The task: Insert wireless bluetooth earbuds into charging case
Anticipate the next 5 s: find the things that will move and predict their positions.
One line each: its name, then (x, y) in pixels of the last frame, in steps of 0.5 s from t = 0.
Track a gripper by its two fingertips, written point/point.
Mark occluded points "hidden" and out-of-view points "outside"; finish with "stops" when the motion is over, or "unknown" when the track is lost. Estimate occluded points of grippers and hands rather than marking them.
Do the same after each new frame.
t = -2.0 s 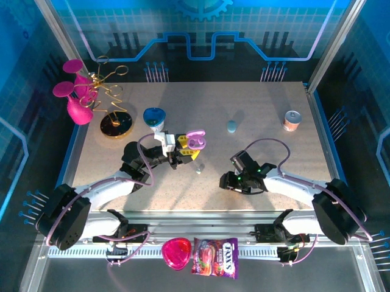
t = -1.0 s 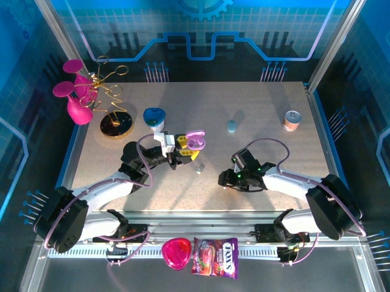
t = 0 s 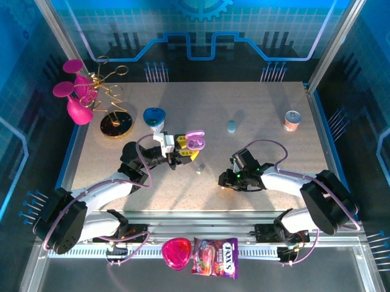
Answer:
pink wireless earbud: (224, 186) (224, 186) hidden hidden hidden hidden hidden hidden hidden hidden (202, 144)
right gripper: (222, 187)/(227, 182) (224, 185)/(226, 182) (224, 175)/(226, 172) (218, 158)/(220, 155) (202, 147)/(205, 144) (199, 145)/(202, 142) (199, 144)/(202, 141) (198, 144)/(202, 140) (196, 146)/(205, 137) (199, 143)/(216, 127) (203, 134)/(219, 121)

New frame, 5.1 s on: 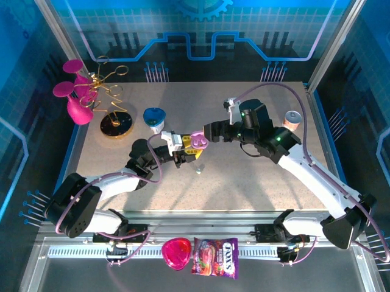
pink earbud charging case: (199, 141) (199, 142) (199, 142) (197, 142) (200, 145) (226, 140) (241, 147) (245, 150) stops
left gripper: (198, 139)/(203, 149) (198, 138)/(203, 148) (197, 137)/(202, 148) (197, 137)/(202, 148) (197, 133)/(203, 153) (195, 139)/(203, 162) (199, 147)/(206, 170) (197, 145)/(205, 166) (184, 135)/(194, 149) (174, 132)/(185, 144) (172, 133)/(183, 145)
right gripper: (204, 132)/(220, 120) (206, 142)/(218, 131) (201, 144)/(202, 137) (198, 142)/(197, 137) (201, 143)/(200, 139) (226, 139)/(226, 135) (240, 147)/(242, 142) (241, 149)/(246, 143) (232, 148)/(245, 138) (222, 150)/(235, 140) (221, 150)/(235, 140)

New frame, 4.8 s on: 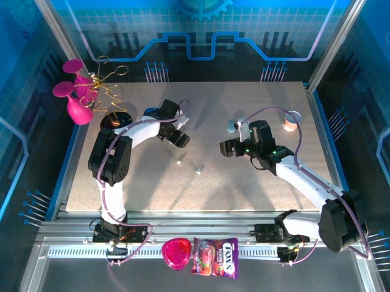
mint green earbud charging case: hidden hidden hidden hidden (200, 144) (202, 144) (204, 144) (204, 143) (207, 142) (206, 136) (202, 135)
left gripper: (172, 133)/(184, 145) (171, 134)/(182, 145) (172, 134)/(179, 144) (186, 137)/(192, 146) (199, 139)/(205, 149) (200, 140)/(206, 149) (201, 140)/(208, 150) (202, 139)/(208, 149) (196, 132)/(203, 147) (195, 127)/(200, 146) (195, 127)/(199, 145)
right gripper: (221, 150)/(235, 140) (222, 150)/(235, 140) (222, 150)/(236, 140) (218, 148)/(224, 140) (213, 145)/(212, 140) (210, 145)/(209, 140) (207, 146)/(206, 139) (205, 146)/(205, 140) (209, 145)/(209, 140) (210, 141)/(210, 136) (207, 140)/(206, 135)

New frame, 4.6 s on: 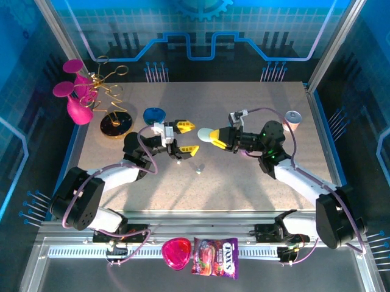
mint green earbud charging case: (206, 135) (201, 135) (197, 136) (197, 137) (198, 139) stops
left gripper: (196, 127)/(199, 146) (195, 127)/(199, 144) (194, 128)/(198, 143) (194, 130)/(198, 144) (193, 132)/(198, 145) (193, 134)/(198, 147) (193, 134)/(198, 147) (192, 136)/(196, 149) stops
right gripper: (210, 140)/(210, 134) (206, 140)/(205, 135) (202, 141)/(201, 135) (202, 142)/(205, 133) (202, 143)/(210, 132) (202, 144)/(214, 130) (200, 146)/(215, 130) (202, 140)/(220, 124) (202, 138)/(220, 123) stops

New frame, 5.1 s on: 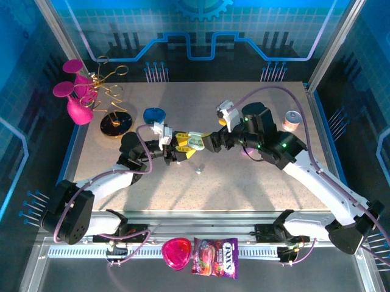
mint green earbud charging case: (196, 141) (194, 137) (191, 134) (189, 131) stops
left gripper: (191, 136)/(196, 150) (189, 134)/(194, 146) (187, 131)/(193, 143) (185, 129)/(191, 141) (182, 129)/(188, 141) stops
right gripper: (201, 137)/(219, 122) (205, 144)/(221, 132) (209, 152)/(223, 142) (207, 162)/(219, 153) (197, 174)/(208, 165) (191, 177)/(201, 168) (192, 175)/(202, 166) (193, 172)/(203, 165) stops

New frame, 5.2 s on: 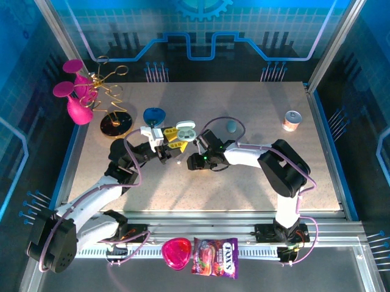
mint green earbud charging case: (186, 131) (186, 131) (186, 131) (186, 131) (185, 131) (186, 130) (190, 132) (192, 132) (194, 133) stops
left gripper: (182, 130)/(188, 142) (182, 130)/(188, 142) (182, 129)/(188, 142) (181, 129)/(188, 141) (181, 128)/(187, 140) (182, 128)/(188, 140) (186, 130)/(191, 140) (188, 131)/(194, 141) (190, 132)/(196, 142) stops
right gripper: (193, 170)/(204, 163) (192, 170)/(202, 163) (193, 170)/(202, 165) (195, 171)/(201, 167) (199, 169)/(202, 166) (212, 164)/(215, 161) (222, 154)/(225, 151) (217, 146)/(220, 143) (207, 140)/(210, 137) (199, 137)/(201, 134) (197, 137)/(199, 134)

